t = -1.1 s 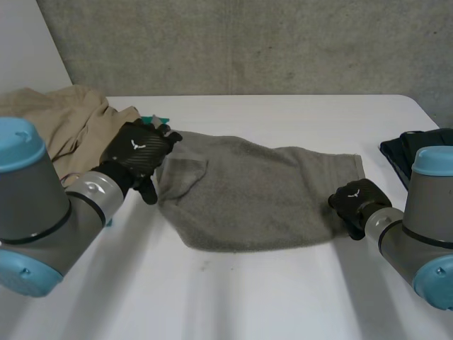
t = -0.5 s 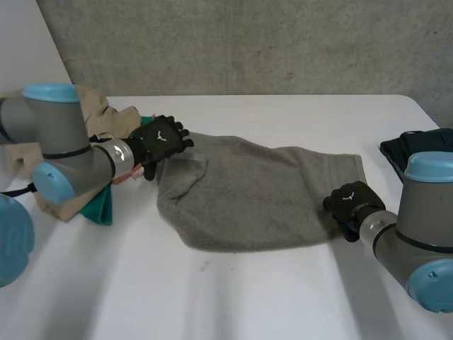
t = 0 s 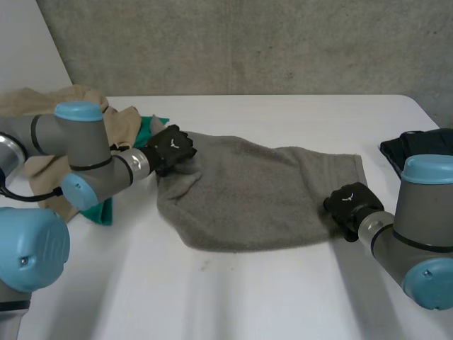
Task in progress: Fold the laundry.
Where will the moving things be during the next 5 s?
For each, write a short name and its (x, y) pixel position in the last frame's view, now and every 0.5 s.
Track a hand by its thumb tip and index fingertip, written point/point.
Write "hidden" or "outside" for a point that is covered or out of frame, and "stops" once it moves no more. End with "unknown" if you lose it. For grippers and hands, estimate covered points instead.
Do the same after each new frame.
grey towel: (251, 192) (228, 191) (218, 194) (218, 195) (219, 193) (222, 187) (225, 181) (230, 187) (245, 207) (245, 182) (244, 161)
left black-gloved robot hand: (164, 172)/(193, 154) (98, 178)/(125, 155) (100, 201)/(111, 185) (80, 234)/(104, 207) (72, 243)/(102, 209) (91, 222)/(117, 188) (109, 203)/(127, 176) (111, 191)/(127, 171) (86, 197)/(93, 184) (108, 171)/(113, 157) (125, 149)/(129, 134)
right black-gloved robot hand: (350, 239)/(326, 207) (351, 233)/(326, 200) (339, 195)/(320, 166) (374, 232)/(350, 203) (353, 245)/(330, 213) (339, 218)/(316, 187) (339, 201)/(317, 177) (352, 205)/(328, 181) (383, 210)/(359, 193) (364, 185)/(344, 168) (346, 167)/(329, 150)

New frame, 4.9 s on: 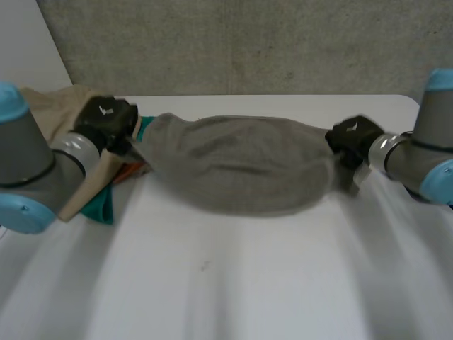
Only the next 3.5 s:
grey towel: (245, 161) (243, 159) (240, 156) (238, 154) (238, 156) (243, 191) (246, 94) (246, 97)
left black-gloved robot hand: (126, 149)/(130, 135) (123, 147)/(128, 132) (121, 144)/(126, 130) (118, 141)/(124, 128) (118, 153)/(123, 140) (106, 186)/(121, 168) outside (130, 174)/(137, 159)
right black-gloved robot hand: (348, 165)/(332, 148) (336, 175)/(318, 155) (323, 186)/(305, 163) (311, 196)/(291, 170) (326, 185)/(305, 160) (362, 202)/(338, 180) outside (356, 180)/(338, 158)

